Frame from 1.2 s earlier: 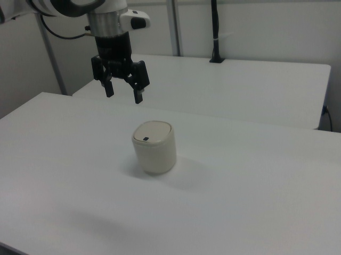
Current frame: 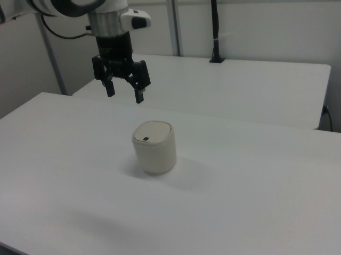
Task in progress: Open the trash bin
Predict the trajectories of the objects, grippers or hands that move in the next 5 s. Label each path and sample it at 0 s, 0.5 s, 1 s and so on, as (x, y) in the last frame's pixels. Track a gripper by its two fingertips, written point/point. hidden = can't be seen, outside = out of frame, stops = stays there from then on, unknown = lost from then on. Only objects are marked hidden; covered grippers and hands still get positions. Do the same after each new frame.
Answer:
cream trash bin lid: (152, 131) (152, 131) (152, 131) (152, 131) (152, 131) (152, 130) (153, 128) (154, 122) (156, 112) stops
gripper: (140, 101)/(114, 96) (136, 100)/(110, 93) (141, 102)/(118, 96) (140, 107)/(134, 106) (145, 126)/(144, 126) (146, 132)/(146, 132) (145, 136)/(145, 136) (143, 115)/(142, 115) (135, 109)/(114, 105) (136, 112)/(110, 105) (134, 112)/(110, 104)

